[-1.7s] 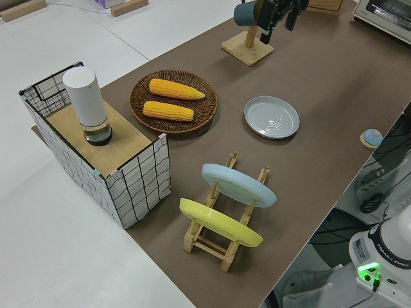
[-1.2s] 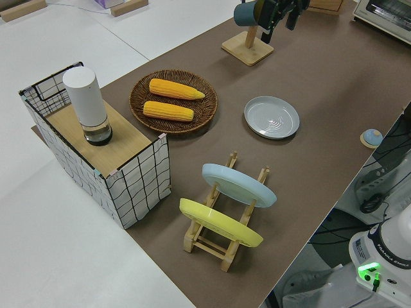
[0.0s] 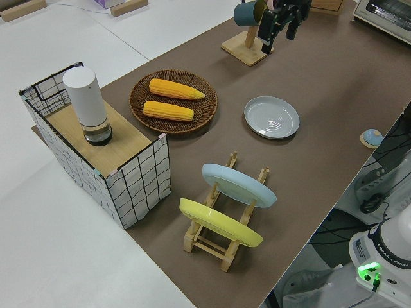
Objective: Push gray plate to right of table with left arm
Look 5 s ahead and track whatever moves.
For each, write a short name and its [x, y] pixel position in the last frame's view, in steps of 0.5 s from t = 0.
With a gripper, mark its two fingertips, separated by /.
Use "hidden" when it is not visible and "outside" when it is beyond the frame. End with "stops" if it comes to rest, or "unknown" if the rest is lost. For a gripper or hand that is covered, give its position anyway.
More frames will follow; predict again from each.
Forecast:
gray plate: [272, 117] [272, 117] [272, 117] [272, 117] [272, 117] [272, 117] [272, 117] [272, 118] [272, 120] [274, 118] [286, 111]
black robot gripper: [266, 53]/[290, 38] [261, 69]/[284, 55] [256, 85]/[277, 71] [252, 104]/[273, 89] [249, 122]/[269, 107] [249, 131]/[268, 116] [250, 139]/[267, 125] [252, 140]/[264, 130] [254, 138]/[259, 133] [257, 136]/[261, 132] [271, 127]/[275, 123]

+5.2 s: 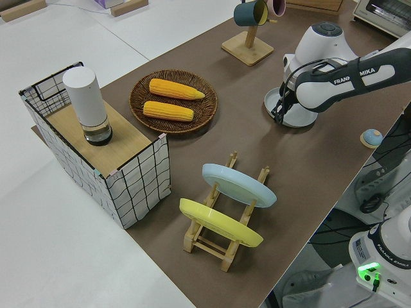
gray plate: [291, 107] [308, 96] [318, 86] [328, 76] [337, 70] [344, 65] [346, 63] [349, 61] stops
black robot gripper: [277, 123]/[281, 119] [295, 111]/[299, 107] [308, 101]/[311, 97] [320, 91]/[323, 87] [330, 83]/[333, 80] [338, 79]/[341, 75] [339, 78]/[345, 71] [340, 78]/[349, 68] [339, 77]/[350, 65] [335, 74]/[346, 62] [329, 71]/[341, 58]

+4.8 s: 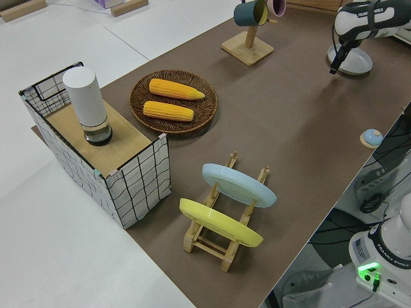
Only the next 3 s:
black robot gripper: [333, 73]/[344, 60] [324, 68]/[337, 55] [314, 66]/[330, 51] [303, 67]/[321, 52] [290, 71]/[310, 55] [285, 66]/[306, 50] [285, 56]/[307, 40]

